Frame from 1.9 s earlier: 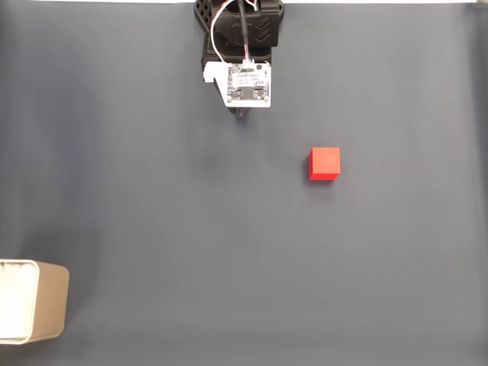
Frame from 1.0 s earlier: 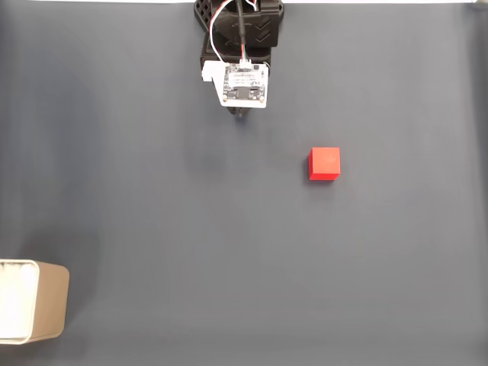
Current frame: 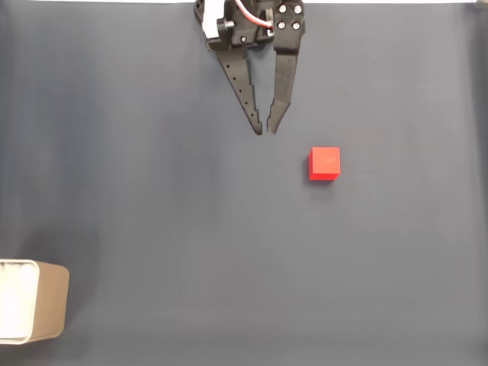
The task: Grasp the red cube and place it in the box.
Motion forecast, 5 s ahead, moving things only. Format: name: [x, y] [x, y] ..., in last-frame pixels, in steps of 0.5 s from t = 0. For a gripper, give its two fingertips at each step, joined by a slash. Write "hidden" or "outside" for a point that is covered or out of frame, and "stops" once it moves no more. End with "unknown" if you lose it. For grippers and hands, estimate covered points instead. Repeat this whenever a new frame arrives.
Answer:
black robot gripper: [260, 134]/[271, 133] [267, 143]/[278, 143] [274, 152]/[285, 153] [298, 155]/[308, 154] [318, 150]/[329, 147] [326, 142]/[343, 136] [333, 135]/[353, 126] [335, 136]/[356, 128] [326, 148]/[351, 136] [315, 156]/[347, 141] [308, 162]/[345, 146]

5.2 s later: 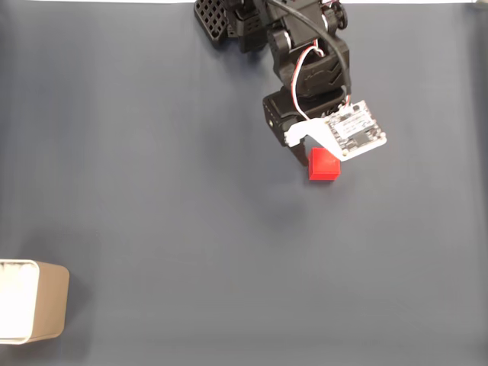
red cube: [325, 163] [325, 163] [325, 163] [326, 163] [330, 163] [335, 162] [342, 160] stops
black robot gripper: [306, 165]/[345, 149] [303, 169]/[345, 153] [304, 173]/[346, 157] [307, 174]/[349, 158] [313, 173]/[354, 155] [320, 172]/[358, 153] [328, 171]/[360, 151] [329, 171]/[359, 153] [329, 171]/[358, 153] stops

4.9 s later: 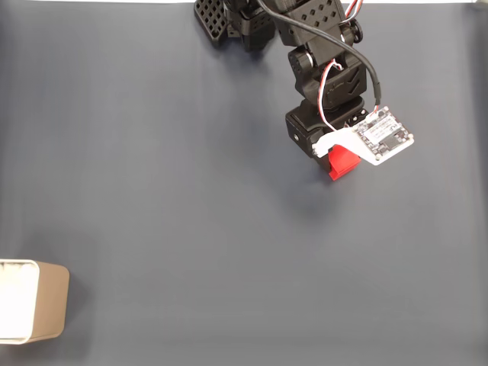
red cube: [342, 161] [333, 165] [293, 195] [253, 225] [208, 253] [147, 272] [85, 291] [46, 294] [21, 297] [5, 298] hidden
black robot gripper: [329, 172]/[357, 154] [319, 175]/[348, 161] [276, 203]/[311, 196] [233, 232]/[273, 232] [187, 258]/[230, 265] [127, 274]/[169, 288] [66, 291]/[108, 311] [26, 292]/[66, 317] [4, 294]/[38, 321] [0, 294]/[18, 322] [0, 292]/[5, 322]

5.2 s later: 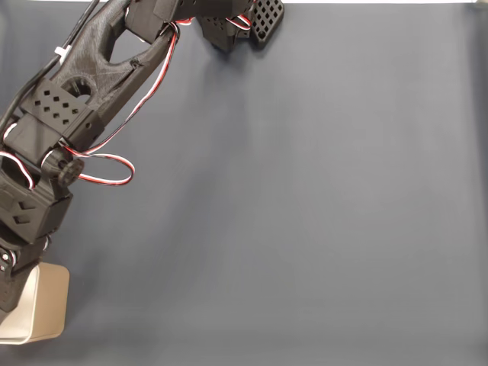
red cube: hidden hidden hidden [14, 323] [13, 306] stops
black robot gripper: [0, 291]/[0, 322] [0, 289]/[14, 328] [0, 288]/[28, 334] [0, 286]/[42, 340] [0, 286]/[58, 338] [0, 286]/[57, 339] [19, 292]/[60, 327] [52, 300]/[66, 306] [195, 226]/[205, 228] [239, 156]/[248, 157] [237, 126]/[245, 129]

